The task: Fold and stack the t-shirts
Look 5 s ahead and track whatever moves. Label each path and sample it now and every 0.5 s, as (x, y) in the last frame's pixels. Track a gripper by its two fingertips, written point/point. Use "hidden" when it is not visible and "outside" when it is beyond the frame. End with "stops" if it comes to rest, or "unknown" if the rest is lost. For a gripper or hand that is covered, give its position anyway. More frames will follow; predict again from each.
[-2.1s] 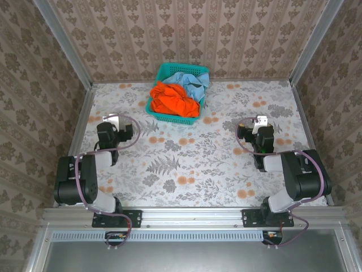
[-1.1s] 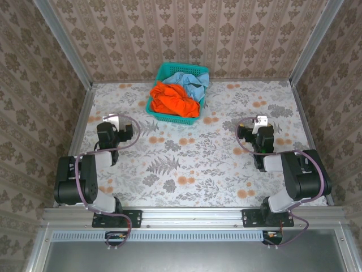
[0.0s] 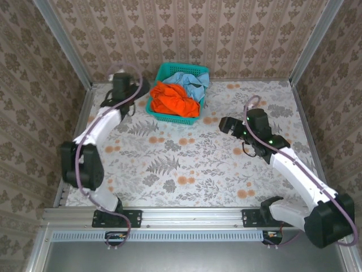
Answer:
orange t-shirt: (173, 100) (174, 101) (190, 94) (221, 111) (225, 152) stops
teal plastic basket: (178, 94) (178, 94) (178, 94) (178, 94) (178, 94) (161, 96) (125, 100) (106, 97) (99, 94) stops
light blue t-shirt: (183, 92) (183, 92) (182, 93) (182, 94) (182, 94) (164, 96) (126, 99) (108, 96) (102, 93) stops
robot's left gripper: (127, 93)/(143, 83) (168, 96)/(173, 94) (198, 65)/(198, 65) (218, 55)/(223, 55) (184, 103)/(201, 100) (195, 116)/(203, 117) (156, 115)/(158, 115) (126, 117)/(129, 117) (117, 113)/(120, 113) (116, 98)/(134, 98) (202, 125)/(214, 127)
robot's right gripper: (224, 122)/(242, 128) (217, 133)/(236, 137) (216, 116)/(235, 119) (229, 98)/(249, 102) (230, 127)/(248, 134) (228, 133)/(245, 140) (226, 135)/(242, 142) (222, 134)/(237, 142) (220, 130)/(236, 139) (225, 136)/(242, 144) (242, 143)/(253, 151)

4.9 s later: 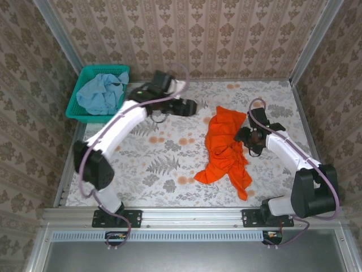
orange t-shirt: (225, 151) (225, 151) (225, 151) (225, 151) (211, 123) (198, 95) (196, 142) (194, 142) (194, 143) (185, 141) (182, 144)
robot's left gripper: (182, 108)/(195, 110) (219, 146)/(230, 150) (213, 148)/(224, 153) (219, 142)/(219, 142) (203, 78)/(203, 78) (149, 60)/(149, 60) (128, 126)/(140, 117) (164, 163)/(178, 159) (170, 165)/(170, 165) (142, 144)/(142, 144) (131, 157)/(141, 152)
robot's right gripper: (238, 139)/(250, 147) (246, 156)/(256, 165) (239, 158)/(250, 167) (237, 161)/(241, 165) (237, 125)/(238, 125) (247, 108)/(248, 108) (236, 138)/(248, 146) (239, 161)/(250, 168) (244, 164)/(249, 168) (244, 158)/(244, 158) (239, 165)/(246, 169)

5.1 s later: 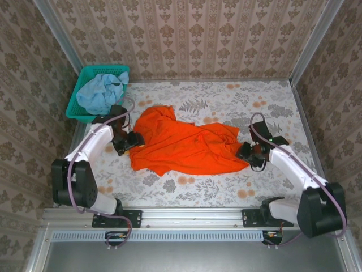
orange t-shirt: (182, 144) (182, 144) (182, 144) (186, 138) (193, 124) (193, 122) (193, 122) (193, 122) (191, 126) (188, 131) (187, 132)
robot's left gripper: (129, 152)/(141, 146) (150, 136)/(164, 133) (151, 134)/(158, 133) (156, 119)/(156, 119) (148, 95)/(159, 90) (137, 126)/(143, 122) (149, 146)/(155, 141) (151, 142)/(151, 142) (151, 146)/(151, 146) (134, 164)/(149, 161) (130, 187)/(137, 181)
robot's right gripper: (238, 157)/(246, 161) (228, 137)/(241, 141) (230, 129)/(236, 130) (236, 114)/(236, 114) (236, 82)/(247, 87) (245, 103)/(259, 110) (235, 144)/(246, 150) (237, 143)/(248, 149) (237, 145)/(248, 151) (236, 151)/(248, 156) (243, 165)/(253, 172)

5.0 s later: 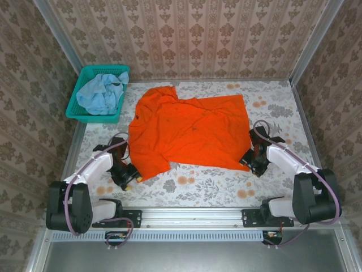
orange t-shirt: (187, 132) (187, 132) (188, 132) (188, 132) (189, 131) (190, 125) (196, 96) (202, 101) (207, 136) (215, 162) (212, 165)
robot's left gripper: (131, 187)/(138, 181) (136, 183)/(140, 179) (135, 183)/(138, 181) (135, 183)/(137, 182) (137, 165)/(137, 165) (139, 147)/(139, 147) (148, 63)/(148, 63) (142, 108)/(142, 108) (141, 150)/(151, 150) (181, 117)/(187, 117) (194, 121)/(199, 121)
robot's right gripper: (243, 165)/(253, 172) (243, 161)/(251, 169) (245, 166)/(251, 173) (248, 170)/(250, 172) (247, 165)/(247, 165) (248, 147)/(249, 147) (264, 69)/(264, 69) (263, 120)/(264, 120) (259, 160)/(265, 166) (256, 146)/(266, 154) (248, 148)/(256, 155)

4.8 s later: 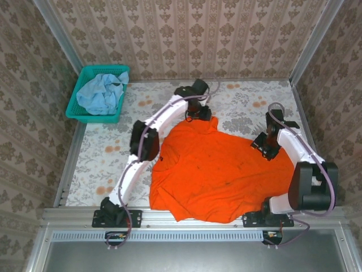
orange t-shirt: (218, 173) (206, 155) (197, 138) (194, 129) (194, 129) (194, 128) (194, 125) (194, 122) stops
robot's left gripper: (201, 118)/(207, 119) (185, 115)/(189, 115) (161, 100)/(164, 99) (149, 90)/(159, 86) (157, 102)/(167, 98) (155, 130)/(165, 127) (154, 118)/(163, 116) (154, 113)/(164, 109) (151, 112)/(162, 109) (155, 119)/(167, 117) (154, 121)/(165, 119)
robot's right gripper: (255, 148)/(263, 156) (241, 143)/(249, 149) (221, 110)/(229, 117) (219, 85)/(233, 92) (244, 81)/(261, 87) (266, 131)/(277, 142) (237, 125)/(244, 131) (229, 115)/(235, 119) (229, 118)/(234, 122) (229, 121)/(232, 123) (233, 126)/(234, 126)

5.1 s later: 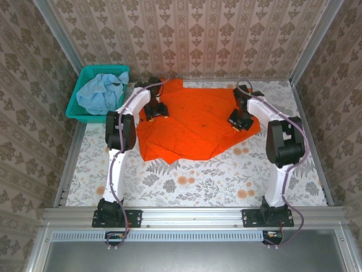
robot's left gripper: (154, 120)/(164, 118) (153, 118)/(163, 115) (153, 118)/(163, 115) (144, 126)/(155, 122) (138, 141)/(143, 135) (140, 139)/(143, 135) (140, 141)/(143, 137) (141, 144)/(144, 140) (141, 141)/(145, 137) (141, 142)/(144, 140) (142, 139)/(145, 137)
robot's right gripper: (237, 129)/(237, 129) (251, 157)/(251, 158) (257, 167)/(257, 168) stops

